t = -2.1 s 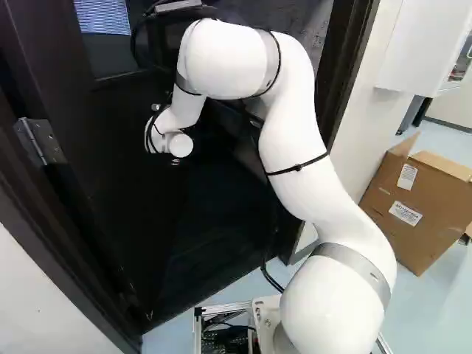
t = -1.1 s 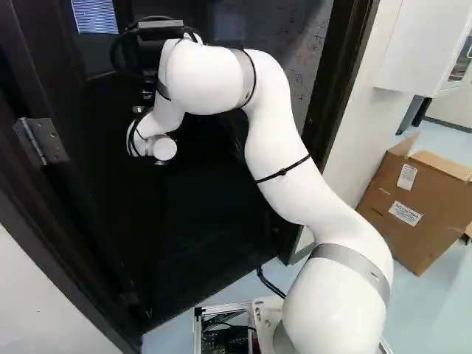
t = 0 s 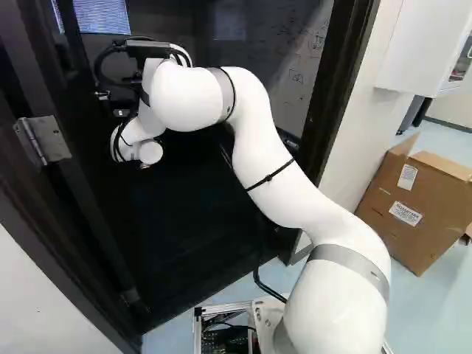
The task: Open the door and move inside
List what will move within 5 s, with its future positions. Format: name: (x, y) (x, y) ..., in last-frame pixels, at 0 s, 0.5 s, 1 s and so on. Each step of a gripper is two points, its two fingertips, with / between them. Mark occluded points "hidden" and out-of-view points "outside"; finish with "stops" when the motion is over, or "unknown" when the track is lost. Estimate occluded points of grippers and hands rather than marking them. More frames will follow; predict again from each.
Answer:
robot's right gripper: (116, 131)/(146, 130) (126, 130)/(155, 130) (138, 130)/(166, 130) (146, 129)/(174, 129) (150, 129)/(178, 127) (151, 131)/(179, 125) (150, 136)/(178, 127) (157, 139)/(185, 130) (168, 140)/(197, 131) (180, 141)/(209, 133) (192, 142)/(221, 134)

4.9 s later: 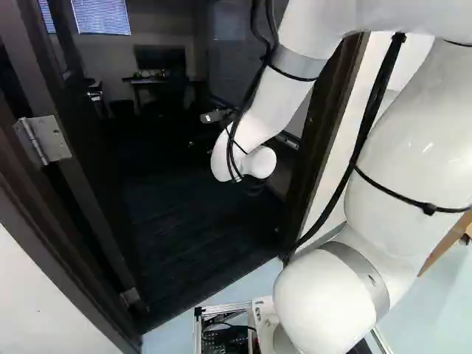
dark door with window and lever handle: (87, 141) (87, 141) (87, 141) (87, 141) (90, 141) (95, 140) (104, 139) (122, 137) (140, 135) (136, 140) (124, 147)
robot's right gripper: (190, 142)/(219, 134) (202, 142)/(231, 135) (214, 140)/(243, 134) (224, 138)/(253, 134) stops

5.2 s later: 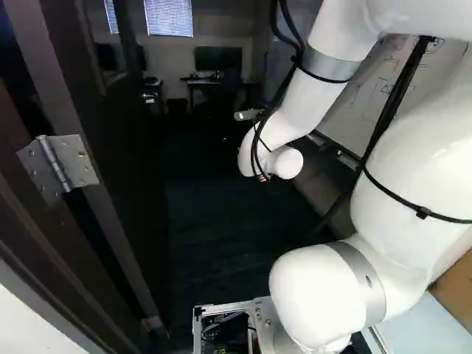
dark door with window and lever handle: (118, 151) (116, 159) (111, 166) (92, 175) (82, 181) (77, 185) (74, 188) (69, 193) (63, 203) (54, 218) (44, 240)

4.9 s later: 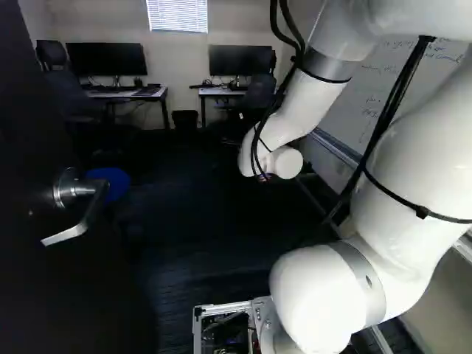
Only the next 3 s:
dark door with window and lever handle: (46, 236) (37, 258) stops
robot's right gripper: (225, 138)/(253, 134) (225, 138)/(253, 134) (225, 138)/(253, 134) (225, 138)/(253, 134) (228, 141)/(257, 137) (235, 149)/(266, 146) (242, 157)/(274, 155)

